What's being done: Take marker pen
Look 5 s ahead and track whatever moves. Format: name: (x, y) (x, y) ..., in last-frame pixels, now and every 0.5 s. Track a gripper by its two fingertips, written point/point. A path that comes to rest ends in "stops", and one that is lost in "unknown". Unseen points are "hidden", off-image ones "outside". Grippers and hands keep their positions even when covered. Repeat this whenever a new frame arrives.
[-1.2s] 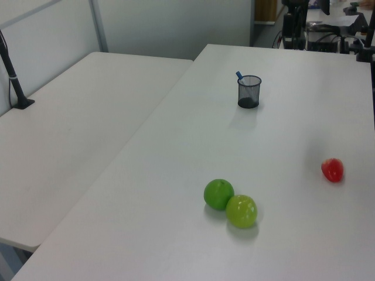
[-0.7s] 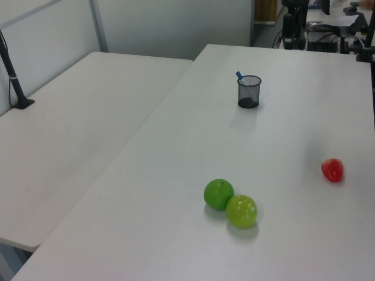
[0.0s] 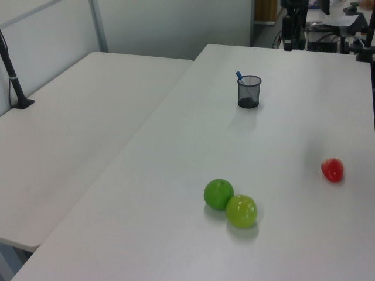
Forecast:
blue and white marker pen: (247, 88) (247, 88) (247, 88) (247, 88) (247, 88) (247, 88) (247, 88) (246, 88) (246, 88) (246, 88) (245, 80)
gripper: (295, 39)/(288, 50) (295, 39)/(288, 50) (296, 36)/(290, 47) (293, 33)/(286, 44) (269, 38)/(262, 50) (254, 50)/(245, 61) (246, 64)/(236, 74) (242, 71)/(235, 78) (239, 74)/(236, 77) (239, 74)/(236, 76) (238, 70)/(236, 72)

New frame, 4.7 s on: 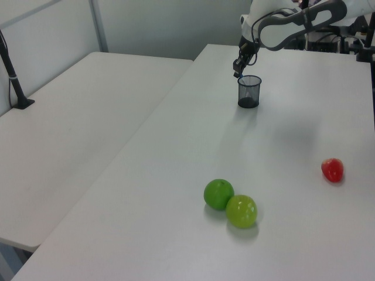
blue and white marker pen: (246, 87) (245, 76) (244, 54) (242, 57) (250, 83) (256, 116) (258, 132) (258, 139) (248, 158) (241, 174) (235, 186)
gripper: (238, 74)/(236, 76) (237, 64)/(235, 65) (235, 37)/(233, 39) (233, 38)/(230, 40) (236, 69)/(234, 71) (239, 104)/(238, 107) (240, 123)/(239, 125) (241, 128)/(239, 131) (243, 119)/(236, 132) (241, 109)/(233, 123) (263, 65)/(254, 78)

